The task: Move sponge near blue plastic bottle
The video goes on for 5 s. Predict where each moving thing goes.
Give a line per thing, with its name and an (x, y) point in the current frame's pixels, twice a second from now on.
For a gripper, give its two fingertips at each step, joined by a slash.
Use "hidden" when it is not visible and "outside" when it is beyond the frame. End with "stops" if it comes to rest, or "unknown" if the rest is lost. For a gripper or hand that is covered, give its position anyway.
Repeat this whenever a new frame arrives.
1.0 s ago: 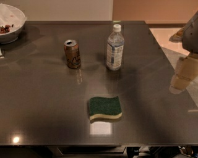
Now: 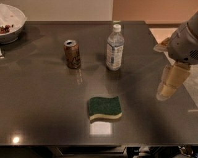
green and yellow sponge: (105, 108) (105, 108) (105, 108) (105, 108) (105, 108) (106, 106) (112, 101) (121, 88) (127, 79) (129, 75) (130, 73)
robot gripper: (160, 98)/(155, 48) (143, 113)/(135, 62) (131, 124)/(121, 73) (122, 129)/(112, 82) (116, 128)/(108, 89) (113, 119)/(109, 93) (118, 110)/(114, 90) (127, 97)/(125, 79) (132, 88)/(131, 70) (134, 84)/(132, 67) (135, 81)/(134, 66)

